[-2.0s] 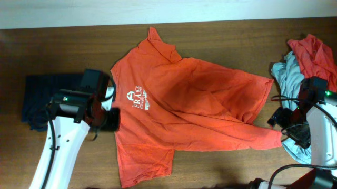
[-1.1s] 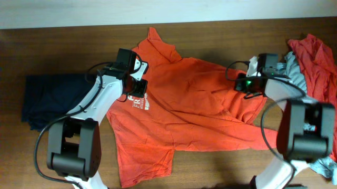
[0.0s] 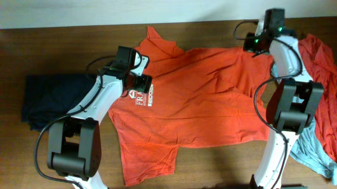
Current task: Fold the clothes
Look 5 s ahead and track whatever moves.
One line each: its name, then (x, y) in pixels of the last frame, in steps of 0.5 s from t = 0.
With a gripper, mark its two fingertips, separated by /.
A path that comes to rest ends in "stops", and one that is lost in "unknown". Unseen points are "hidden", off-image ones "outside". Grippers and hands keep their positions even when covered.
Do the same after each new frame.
orange t-shirt with white logo: (184, 102) (184, 102) (184, 102) (181, 100) (177, 97) (174, 94) stops
robot's left gripper: (133, 76)/(149, 81) (138, 58)/(148, 62) (136, 62)/(138, 63) (110, 60)/(111, 60) (110, 60)/(112, 60) (109, 60)/(112, 60) (101, 59)/(118, 60) (104, 58)/(121, 62) (77, 60)/(99, 63) (107, 101)/(126, 101) (121, 131)/(137, 130)
robot's right gripper: (248, 47)/(248, 47) (241, 58)/(242, 58) (213, 68)/(215, 69) (230, 67)/(233, 67) (232, 67)/(232, 67) (238, 59)/(238, 59) (250, 54)/(255, 55) (270, 33)/(278, 35) (306, 50)/(325, 53) (263, 90)/(279, 98) (248, 115)/(258, 123)

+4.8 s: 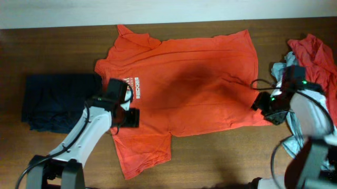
orange t-shirt with white logo: (176, 92) (176, 92) (177, 95) (178, 97) (178, 97) (178, 97) (180, 97) (185, 97) stops
robot's left gripper: (120, 121)/(137, 121) (122, 132)/(137, 132) (118, 134)/(133, 134) (116, 138)/(131, 137) (117, 141)/(129, 140) (121, 134)/(123, 134) (122, 133)/(122, 133) (121, 133)/(121, 133) (117, 119)/(124, 119) (142, 117)/(142, 117) (142, 118)/(142, 118)
robot's right gripper: (251, 109)/(263, 118) (252, 124)/(254, 125) (250, 140)/(251, 141) (243, 126)/(257, 136) (253, 108)/(264, 114) (254, 97)/(255, 98) (266, 96)/(266, 96) (269, 82)/(276, 86) (259, 80)/(266, 84) (237, 87)/(242, 90) (241, 76)/(243, 77)

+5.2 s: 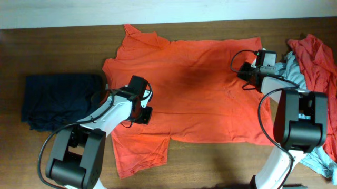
robot's left gripper: (142, 120)/(142, 120) (137, 124)/(140, 125) (112, 83)/(140, 89) (88, 75)/(125, 79) (92, 79)/(127, 84) (86, 98)/(117, 100) (74, 123)/(108, 116) (86, 126)/(115, 119) (72, 127)/(99, 115) (73, 127)/(100, 115) (93, 138)/(118, 127)
robot's right gripper: (243, 69)/(245, 70) (247, 63)/(259, 70) (273, 54)/(294, 64) (262, 87)/(287, 99) (256, 96)/(280, 109) (256, 102)/(278, 112) (259, 118)/(288, 131) (253, 123)/(278, 137) (250, 123)/(274, 137) stops

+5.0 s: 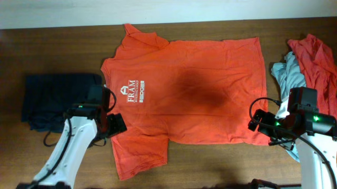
orange t-shirt with white logo: (182, 96) (182, 96) (182, 96) (182, 96) (182, 95) (184, 94) (185, 92) stops
robot's left gripper: (93, 138)/(118, 127) (103, 157)/(126, 143) (114, 170)/(127, 161) (127, 166)/(127, 166) (125, 153)/(125, 153) (125, 130)/(125, 130) (124, 123)/(124, 123) (124, 123)/(124, 123) (123, 123)/(123, 123) (123, 123)/(123, 123) (116, 124)/(116, 124)
robot's right gripper: (249, 124)/(274, 137) (250, 124)/(274, 137) (251, 124)/(275, 137) (251, 124)/(275, 137) (251, 123)/(276, 136) (249, 123)/(273, 137) (255, 128)/(277, 144) (255, 134)/(274, 153) (251, 134)/(267, 154) (261, 137)/(264, 142) (263, 146)/(264, 146)

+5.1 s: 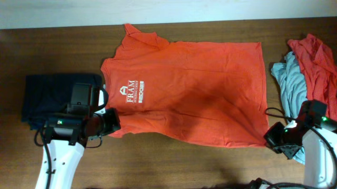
orange t-shirt with white logo: (186, 90) (186, 87) (186, 84) (185, 81) (184, 79) (184, 79) (184, 79) (184, 79) (184, 79) (184, 79) (188, 85)
robot's left gripper: (113, 122)/(113, 122) (109, 113)/(109, 113) (111, 103)/(111, 103) (115, 96)/(115, 96) (117, 90)/(117, 90) (107, 86)/(122, 83) (115, 85)/(127, 86) (126, 88)/(141, 92) (131, 99)/(138, 100) (128, 105)/(134, 105) (120, 108)/(125, 107)
robot's right gripper: (266, 144)/(266, 144) (271, 135)/(271, 135) (263, 117)/(263, 117) (262, 98)/(263, 98) (263, 91)/(264, 91) (257, 82)/(267, 92) (254, 90)/(264, 102) (251, 99)/(264, 109) (256, 115)/(256, 115) (248, 110)/(248, 110) (257, 114)/(257, 114)

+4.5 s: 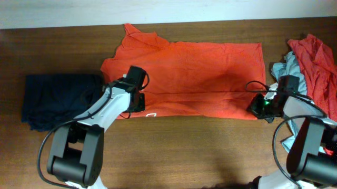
orange t-shirt with white logo: (184, 79) (188, 85) (192, 91) (193, 93) (193, 93) (192, 97) (189, 105) stops
robot's left gripper: (128, 105)/(134, 105) (120, 108)/(125, 107) (121, 123)/(122, 123) (110, 107)/(126, 103) (123, 102)/(130, 100) (126, 110)/(126, 110) (117, 126)/(117, 126) (108, 109)/(120, 105) (115, 56)/(133, 59) (131, 55)/(145, 59) (132, 51)/(144, 58)
robot's right gripper: (248, 110)/(248, 110) (257, 114)/(257, 114) (263, 129)/(263, 129) (257, 114)/(269, 124) (257, 111)/(260, 114) (252, 123)/(252, 123) (259, 143)/(259, 143) (260, 114)/(273, 123) (253, 99)/(266, 105) (251, 103)/(263, 109) (250, 104)/(262, 110)

